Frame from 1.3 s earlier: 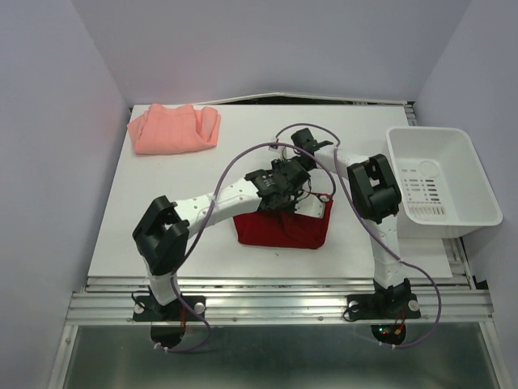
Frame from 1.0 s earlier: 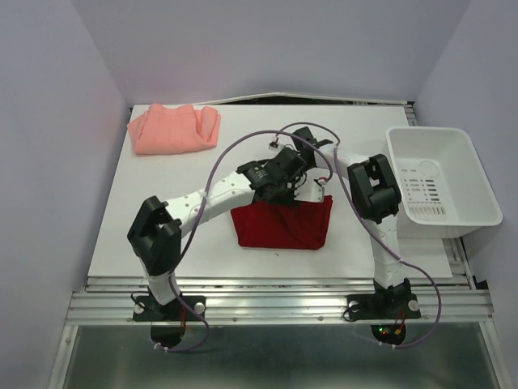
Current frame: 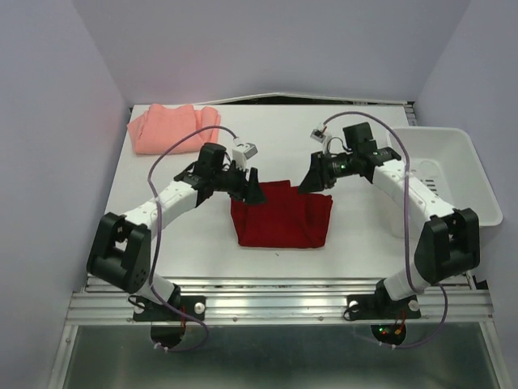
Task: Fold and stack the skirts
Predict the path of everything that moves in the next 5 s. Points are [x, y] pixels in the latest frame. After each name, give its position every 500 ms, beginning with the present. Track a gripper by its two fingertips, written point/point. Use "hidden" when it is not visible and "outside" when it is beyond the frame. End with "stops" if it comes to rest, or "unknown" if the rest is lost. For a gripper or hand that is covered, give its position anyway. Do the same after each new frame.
dark red skirt: [281, 216] [281, 209] [281, 202] [281, 195] [281, 194] [281, 194] [281, 194] [282, 192] [278, 190] [275, 188] [274, 185]
robot's left gripper: [257, 195]/[267, 199] [263, 203]/[271, 201] [243, 159]/[260, 164] [211, 191]/[227, 187] [200, 200]/[215, 191] [196, 205]/[211, 194] [196, 205]/[210, 194] [197, 210]/[211, 198] [218, 209]/[231, 198] [241, 195]/[255, 186] [245, 194]/[259, 185]
robot's right gripper: [295, 192]/[299, 190] [296, 223]/[300, 223] [299, 204]/[306, 205] [279, 184]/[292, 178] [245, 200]/[266, 188] [241, 199]/[262, 186] [234, 200]/[257, 186] [247, 195]/[251, 192] [245, 185]/[246, 185] [239, 178]/[241, 178] [239, 174]/[241, 174]

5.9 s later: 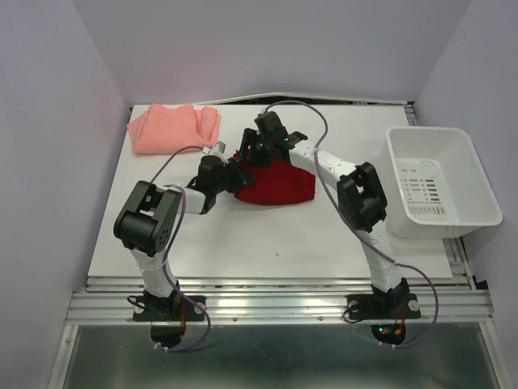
dark red skirt: [274, 179] [249, 152] [224, 124] [202, 112] [190, 120] [185, 122] [178, 122] stops
robot's left gripper: [252, 180]/[255, 178] [229, 139]/[233, 139] [200, 105]/[205, 106] [186, 100]/[191, 101] [164, 120]/[168, 120] [151, 126]/[163, 126] [126, 114]/[150, 114] [125, 85]/[139, 85] [151, 113]/[158, 112] [146, 123]/[159, 119] [118, 94]/[144, 92]
robot's right gripper: [237, 159]/[252, 163] [287, 110]/[310, 116] [288, 118]/[313, 122] [288, 119]/[312, 123] [286, 122]/[310, 126] [286, 126]/[310, 130] [285, 131]/[309, 133] [286, 132]/[309, 134] [286, 134]/[309, 136] [286, 136]/[310, 137] [304, 132]/[330, 129]

